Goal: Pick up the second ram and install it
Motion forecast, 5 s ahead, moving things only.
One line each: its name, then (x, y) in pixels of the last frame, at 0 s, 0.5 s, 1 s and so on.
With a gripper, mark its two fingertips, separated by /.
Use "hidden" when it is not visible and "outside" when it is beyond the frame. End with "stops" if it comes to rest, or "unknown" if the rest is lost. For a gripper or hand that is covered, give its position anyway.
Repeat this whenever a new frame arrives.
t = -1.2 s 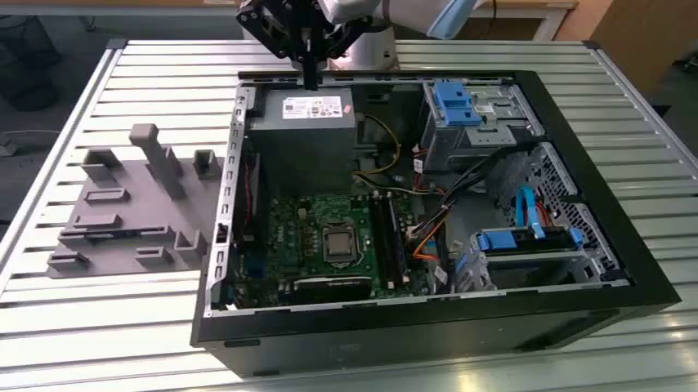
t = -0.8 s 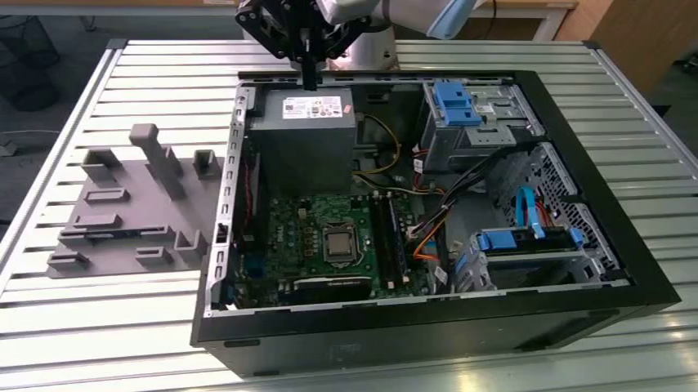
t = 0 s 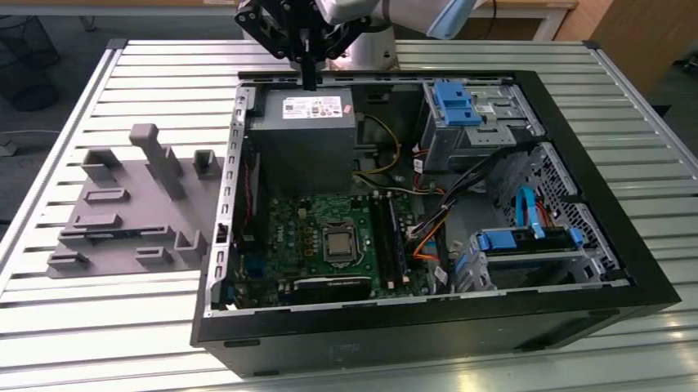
gripper: (312, 98)/(311, 98) (308, 99)/(307, 99) (303, 99)/(303, 99) (299, 99)/(298, 99) (296, 100)/(295, 100) (294, 100)/(293, 100) (292, 100)/(292, 100) (290, 100)/(290, 100) (290, 100)/(290, 100) stops

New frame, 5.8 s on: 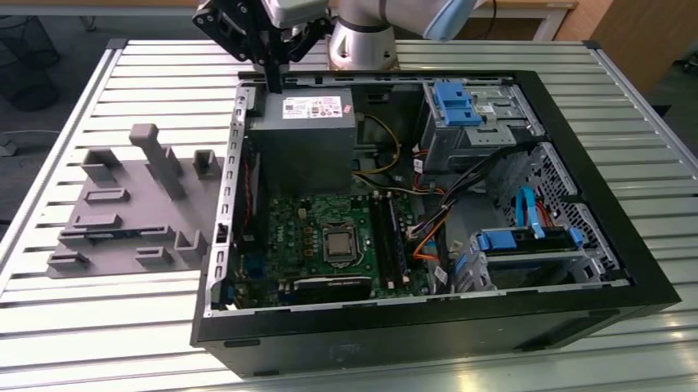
gripper: (279, 101)/(279, 101) (276, 101)/(276, 101) (274, 101)/(273, 101) (271, 102)/(271, 102) (268, 102)/(268, 102) (266, 102)/(265, 102) (263, 102)/(263, 102) (261, 102)/(260, 102) (258, 102)/(258, 102) (256, 103)/(255, 103) (252, 103)/(251, 103)

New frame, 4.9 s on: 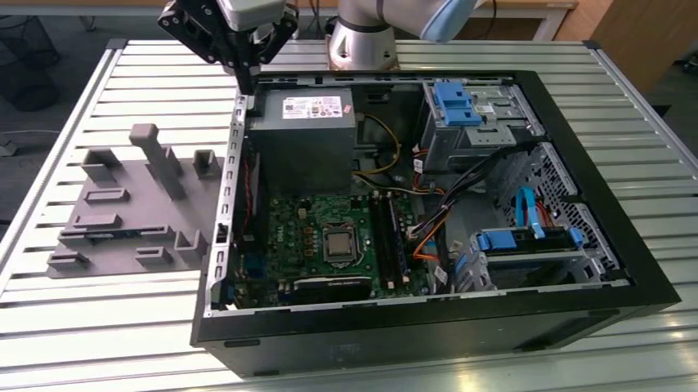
gripper: (253, 103)/(252, 103) (249, 103)/(249, 103) (246, 103)/(246, 103) (244, 103)/(243, 103) (241, 103)/(240, 103) (238, 104)/(237, 104) (235, 104)/(234, 104) (232, 104)/(232, 104) (229, 104)/(229, 104) (226, 104)/(225, 104) (223, 105)/(222, 105)

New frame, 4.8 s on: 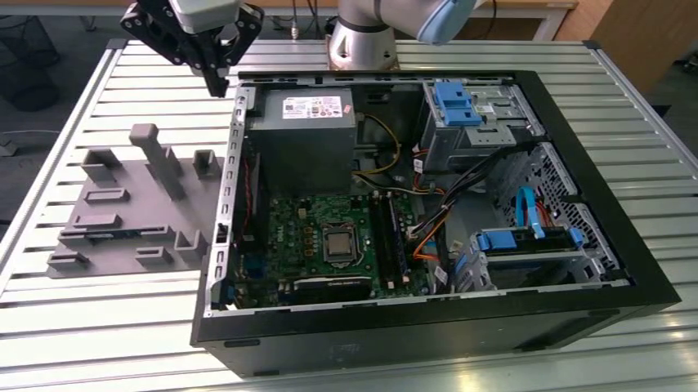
gripper: (224, 105)/(223, 105) (221, 105)/(220, 105) (218, 105)/(217, 105) (215, 105)/(214, 105) (212, 105)/(211, 105) (208, 106)/(208, 106) (205, 106)/(205, 106) (205, 106)/(204, 106) (202, 106)/(202, 106) (199, 106)/(199, 106) (193, 107)/(192, 107)

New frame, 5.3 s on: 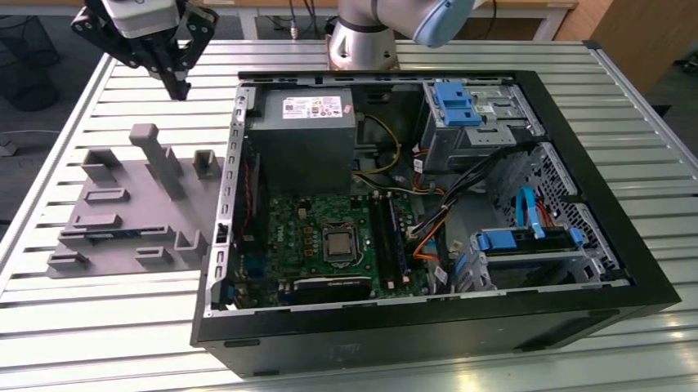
gripper: (187, 107)/(186, 107) (180, 113)/(179, 112) (173, 116)/(173, 116) (166, 120)/(166, 120) (163, 123)/(163, 123) (147, 124)/(146, 124) (129, 127)/(128, 127) (120, 134)/(119, 134) (107, 138)/(107, 138) (95, 143)/(94, 143) (83, 147)/(82, 147)

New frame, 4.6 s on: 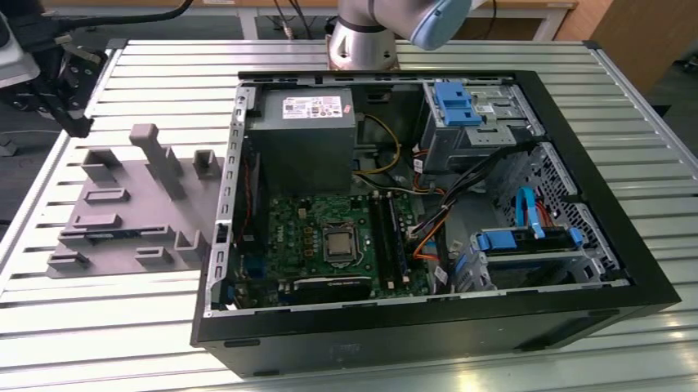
gripper: (92, 144)/(92, 144) (81, 147)/(81, 147) (78, 147)/(78, 147) stops

